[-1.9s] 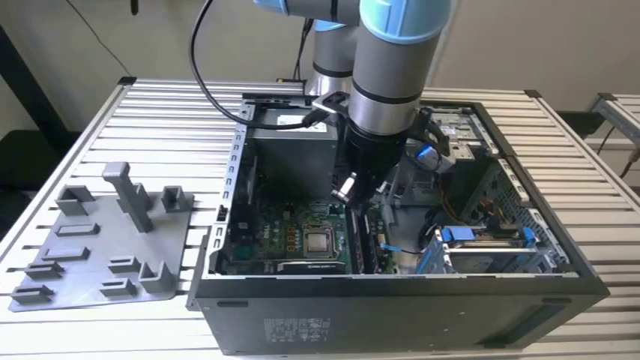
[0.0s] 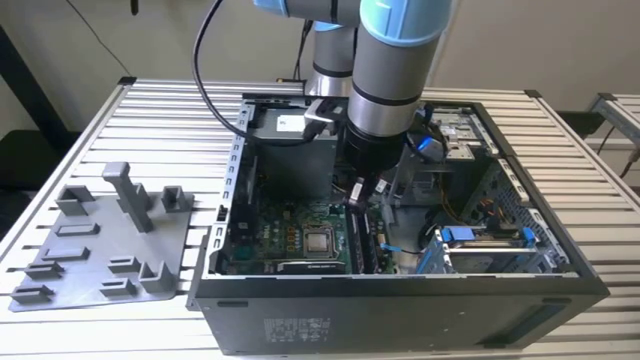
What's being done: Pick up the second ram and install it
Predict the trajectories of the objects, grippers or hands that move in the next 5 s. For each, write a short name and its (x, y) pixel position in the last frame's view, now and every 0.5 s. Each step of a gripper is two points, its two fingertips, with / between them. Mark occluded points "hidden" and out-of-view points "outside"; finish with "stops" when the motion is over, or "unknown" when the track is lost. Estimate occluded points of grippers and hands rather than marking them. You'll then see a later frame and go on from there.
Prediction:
gripper: (358, 211)/(358, 211) (358, 211)/(358, 211) (359, 210)/(359, 211) (359, 210)/(359, 211) (358, 211)/(358, 211) (358, 211)/(358, 211) (358, 212)/(358, 213) (359, 217)/(359, 218) (359, 222)/(359, 222) stops

